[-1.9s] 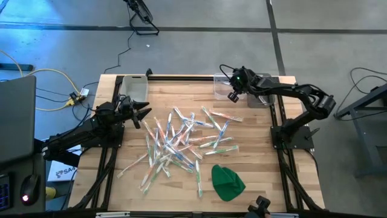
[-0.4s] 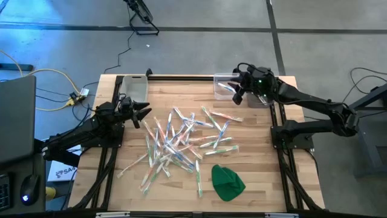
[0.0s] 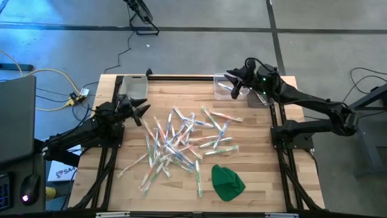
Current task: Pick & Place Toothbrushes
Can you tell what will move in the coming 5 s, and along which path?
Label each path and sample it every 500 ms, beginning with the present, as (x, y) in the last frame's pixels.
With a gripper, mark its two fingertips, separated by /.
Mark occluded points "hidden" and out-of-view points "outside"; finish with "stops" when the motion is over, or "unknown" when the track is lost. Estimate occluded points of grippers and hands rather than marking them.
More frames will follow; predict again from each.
robot's right gripper: (224, 75)/(226, 72) (214, 91)/(215, 87) (212, 102)/(212, 101) (213, 103)/(213, 103) (213, 103)/(213, 103) (213, 103)/(213, 103) (216, 106)/(216, 106) (217, 105)/(218, 104) (206, 113)/(209, 110) (203, 122)/(205, 119) (203, 122)/(204, 119)

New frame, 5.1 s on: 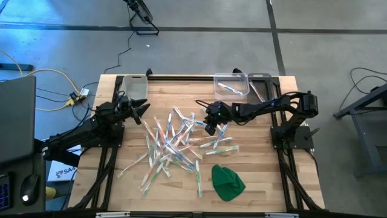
robot's right gripper: (203, 122)/(204, 119) (205, 122)/(206, 119) (206, 117)/(207, 115) (209, 121)/(210, 119) (209, 119)/(211, 116) (211, 118)/(211, 118) (208, 117)/(208, 116) (207, 117)/(207, 117) (212, 117)/(214, 115) stops

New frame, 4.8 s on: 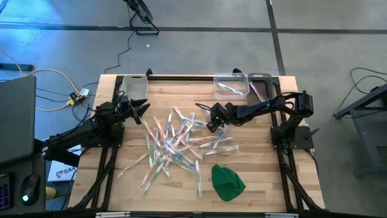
wrapped green toothbrush: (213, 118) (213, 118) (213, 118) (211, 118) (209, 116) (206, 109) (204, 98) (202, 87) (202, 83) (199, 89) (197, 95)
robot's left gripper: (147, 101)/(150, 105) (147, 101)/(150, 105) (147, 101)/(150, 105) (147, 101)/(150, 105) (147, 101)/(150, 105) (147, 101)/(150, 105) (147, 101)/(150, 105) (148, 101)/(150, 105) (145, 94)/(148, 99) (151, 95)/(154, 100) (161, 98)/(162, 103)
robot's right gripper: (212, 119)/(214, 116) (210, 120)/(213, 118) (210, 120)/(212, 117) (211, 118)/(211, 118) (210, 118)/(210, 118) (208, 112)/(208, 112) (206, 100)/(206, 100) (203, 91)/(203, 91) (204, 86)/(204, 86) (201, 91)/(201, 91) (198, 99)/(199, 99)

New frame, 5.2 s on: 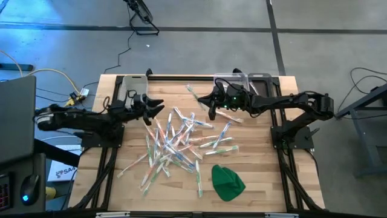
robot's left gripper: (164, 102)/(165, 107) (179, 98)/(181, 104) (187, 94)/(189, 100) (187, 93)/(189, 99) (192, 95)/(193, 102) (192, 95)/(193, 101) (192, 96)/(193, 102) (192, 98)/(193, 101) stops
robot's right gripper: (198, 100)/(198, 100) (198, 101)/(198, 101) (198, 98)/(198, 98) (196, 102)/(197, 102) (197, 103)/(197, 103) (197, 105)/(197, 105) (197, 106)/(197, 106) (197, 106)/(197, 106) (197, 106)/(197, 106) (197, 107)/(197, 106) (200, 112)/(200, 105)

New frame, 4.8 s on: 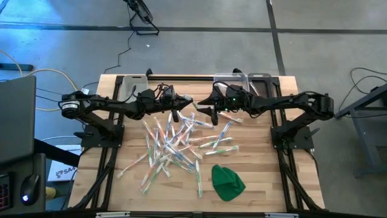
wrapped green toothbrush: (194, 105) (193, 104) (181, 99) (159, 89) (144, 85) (137, 87) (135, 90) stops
robot's left gripper: (193, 100)/(193, 100) (192, 99)/(192, 99) (181, 92)/(181, 92) (156, 81)/(156, 81) (132, 79)/(132, 79) (131, 86)/(132, 86) (130, 88)/(134, 88) (137, 77)/(144, 77) (147, 79)/(152, 81) (163, 89)/(164, 90) (170, 100)/(170, 100)
robot's right gripper: (197, 110)/(198, 104) (208, 109)/(209, 101) (212, 104)/(215, 97) (212, 104)/(215, 96) (212, 104)/(215, 96) (212, 104)/(215, 97) (213, 104)/(215, 97) (213, 105)/(216, 98) (213, 105)/(216, 98) (216, 108)/(218, 101) (219, 121)/(220, 113)

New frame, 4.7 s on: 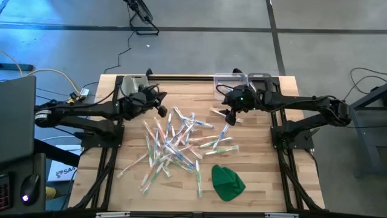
wrapped blue toothbrush: (198, 122) (198, 122) (198, 122) (198, 122) (198, 122) (198, 121) (204, 109) (215, 93) (226, 88) (230, 84) (230, 86)
robot's left gripper: (167, 93)/(167, 93) (173, 107)/(173, 107) (172, 110)/(172, 110) stops
robot's right gripper: (219, 112)/(222, 105) (214, 126)/(213, 117) (206, 127)/(206, 119) (205, 130)/(206, 122) (204, 127)/(205, 124) (205, 126)/(205, 126) (210, 112)/(210, 112) (224, 99)/(224, 99) (235, 96)/(235, 96) (238, 91)/(238, 91) (236, 91)/(236, 91)

